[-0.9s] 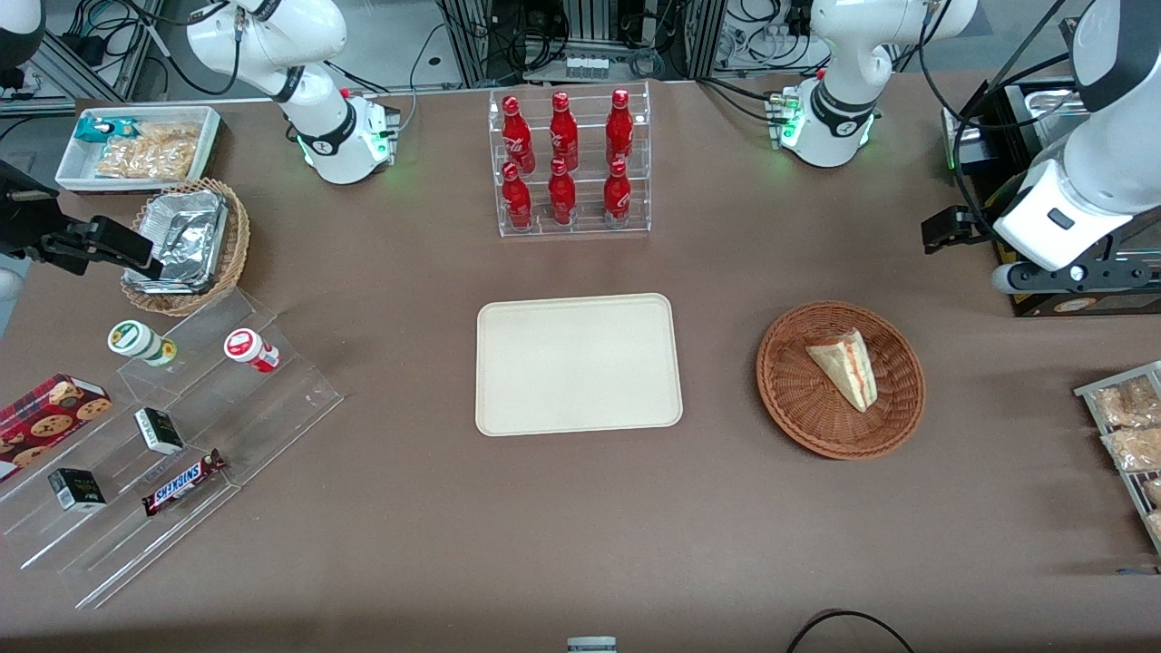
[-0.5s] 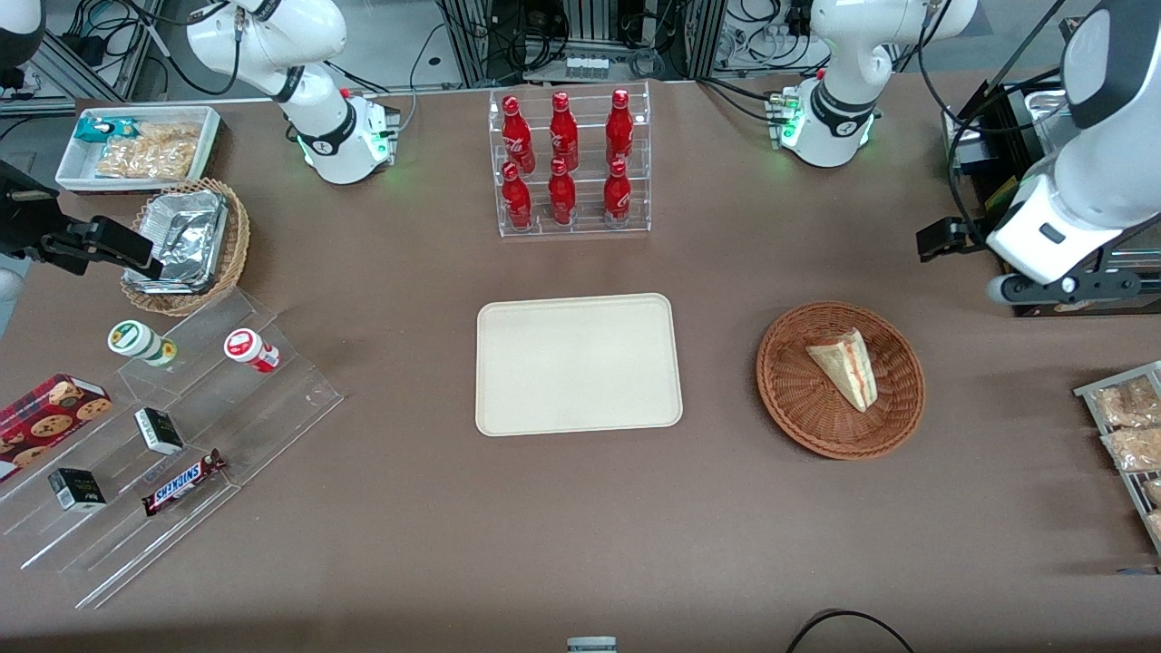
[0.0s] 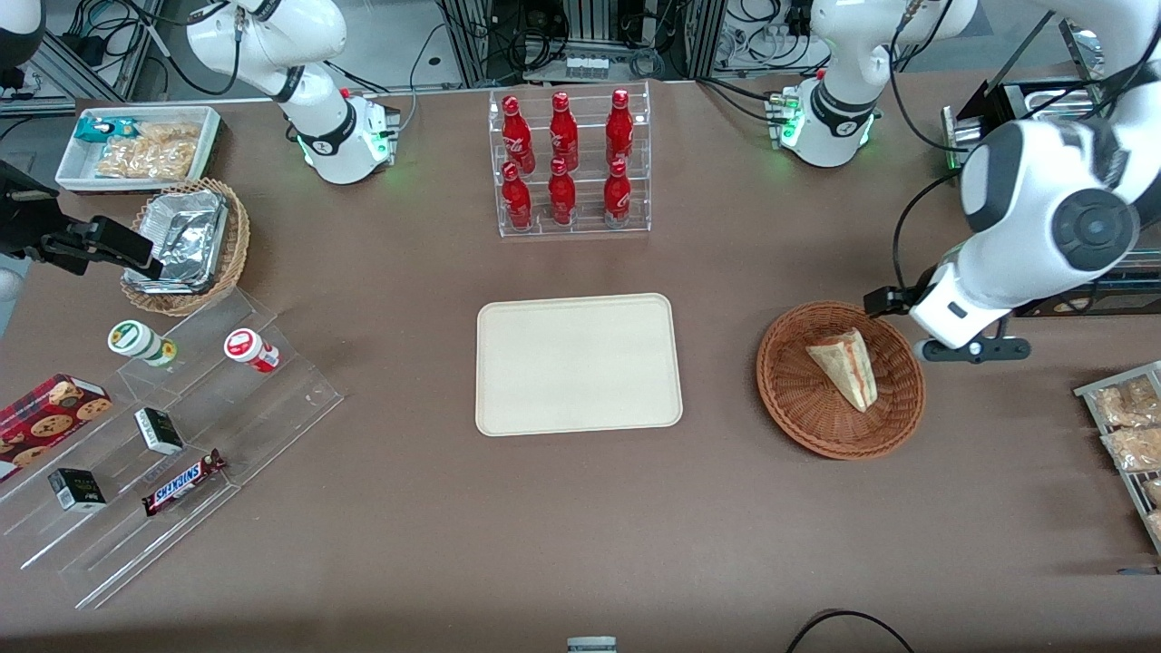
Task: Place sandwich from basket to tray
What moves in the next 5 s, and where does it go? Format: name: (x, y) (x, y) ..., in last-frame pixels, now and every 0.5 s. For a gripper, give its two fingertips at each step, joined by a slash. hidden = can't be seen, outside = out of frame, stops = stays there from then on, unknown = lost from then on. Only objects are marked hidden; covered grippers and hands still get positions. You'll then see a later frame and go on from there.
triangular sandwich: (845, 366) (845, 366) (845, 366) (847, 368) (847, 365) (786, 368) (703, 371) (631, 372) (591, 364) (573, 355) (571, 354)
gripper: (873, 313)/(932, 311) (845, 345)/(893, 330) (838, 365)/(872, 334) (832, 365)/(858, 339) (843, 353)/(850, 346) (787, 342)/(795, 340) (698, 346)/(706, 344) (626, 349)/(634, 348) (583, 345)/(591, 343) (571, 336)/(579, 335) (562, 335)/(583, 332)

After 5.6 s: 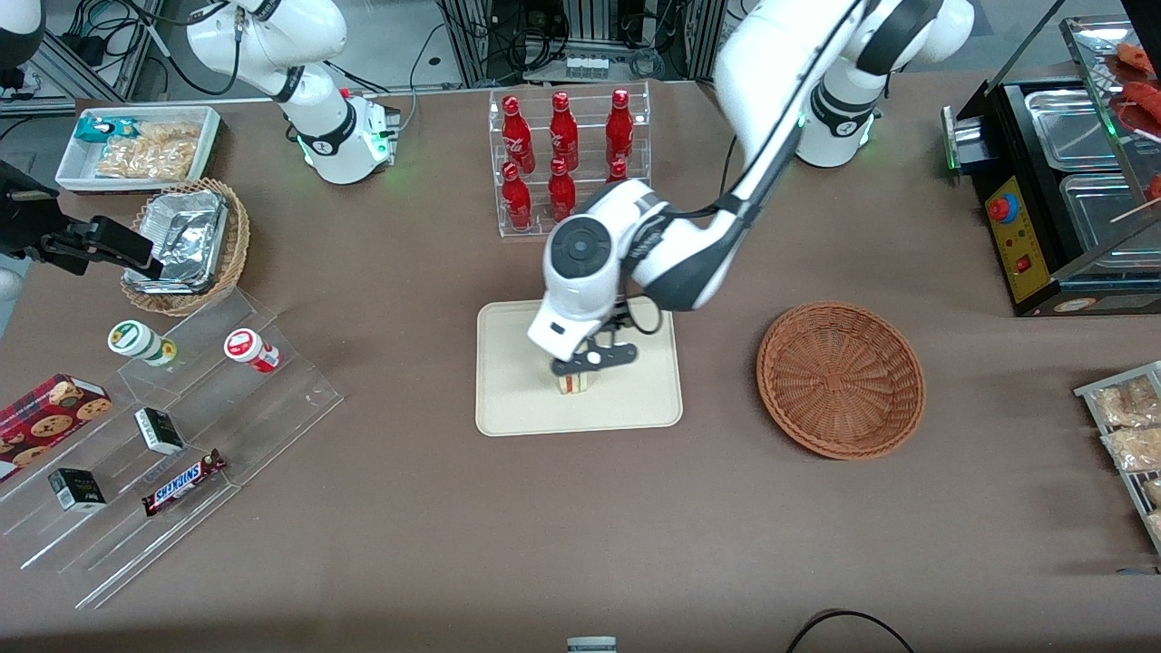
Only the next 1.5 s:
gripper: (562, 344)/(613, 333) (653, 360)/(706, 344) (783, 331)/(842, 325) (882, 265)/(948, 267)

